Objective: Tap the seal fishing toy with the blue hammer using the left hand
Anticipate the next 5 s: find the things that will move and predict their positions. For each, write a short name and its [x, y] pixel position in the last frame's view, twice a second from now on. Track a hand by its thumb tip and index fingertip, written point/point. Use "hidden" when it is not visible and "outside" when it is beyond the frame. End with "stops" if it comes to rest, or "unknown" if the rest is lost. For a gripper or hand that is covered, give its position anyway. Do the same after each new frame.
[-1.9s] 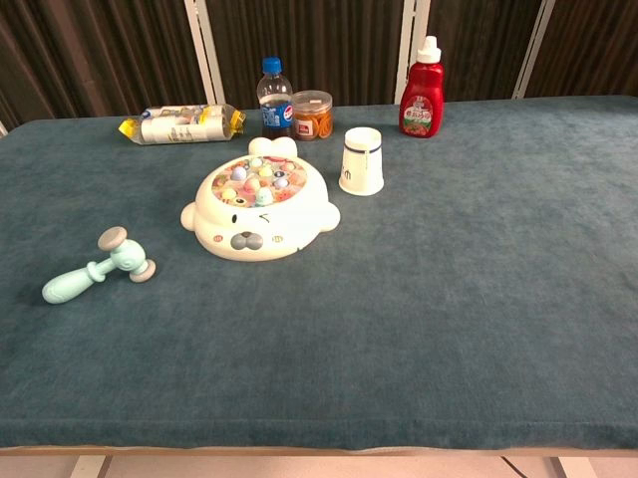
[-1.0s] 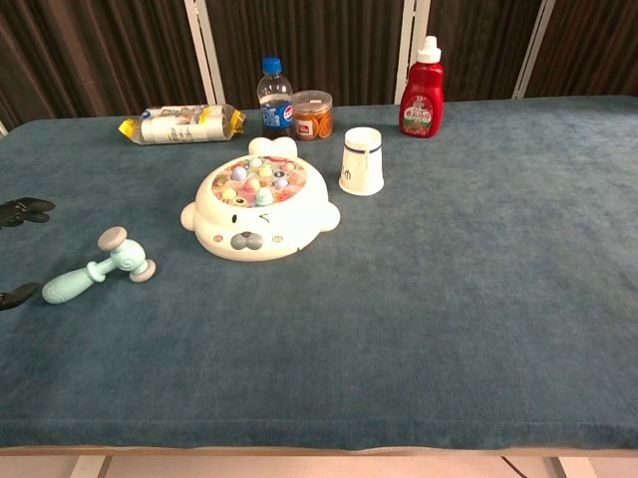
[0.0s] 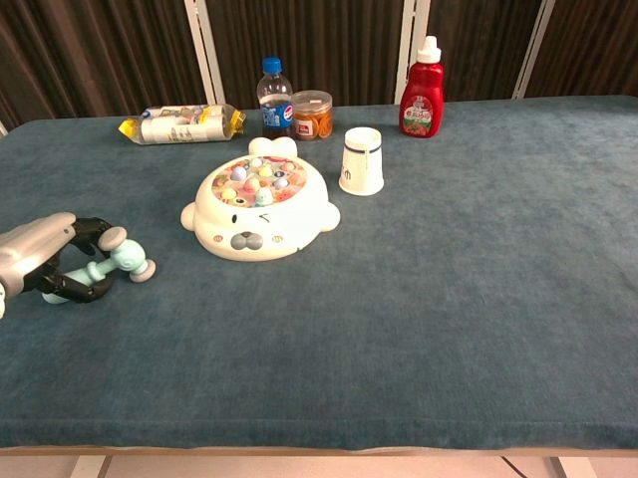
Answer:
light blue toy hammer: [103, 267] [103, 267] [102, 267] [96, 264] [89, 238] [95, 172] [159, 119] [209, 149] [216, 155] [219, 157] [206, 145]
left robot hand: [111, 282]/[114, 239] [116, 273]/[117, 239] [113, 272]/[114, 245] [107, 267]/[106, 244] [96, 243]/[95, 218] [100, 176]/[97, 152] [164, 123]/[161, 104] [217, 156]/[217, 134] [224, 161]/[223, 139] [226, 163]/[225, 141] [214, 149]/[213, 128]

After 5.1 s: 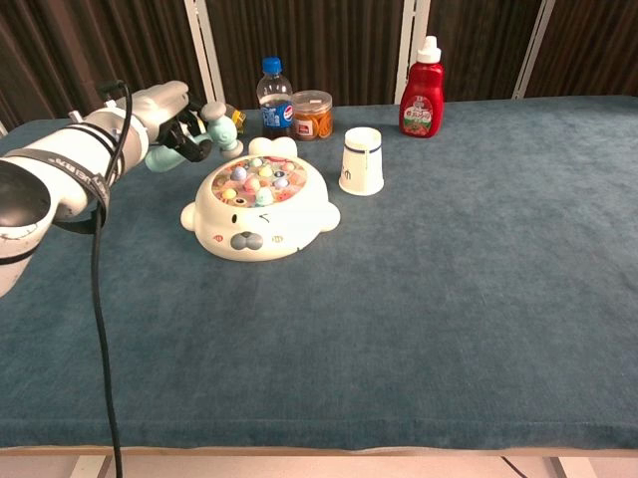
light blue toy hammer: [198, 138] [203, 156] [206, 159] [198, 157] [146, 198] [132, 235] stops
left robot hand: [207, 142]/[206, 122] [211, 161]/[212, 140] [214, 165]/[214, 143] [207, 163]/[207, 141] [155, 204]/[157, 181] [141, 241]/[145, 216] [143, 245]/[146, 219] [142, 249]/[151, 218] [144, 251]/[162, 211] [143, 250]/[162, 205] [144, 244]/[158, 187]

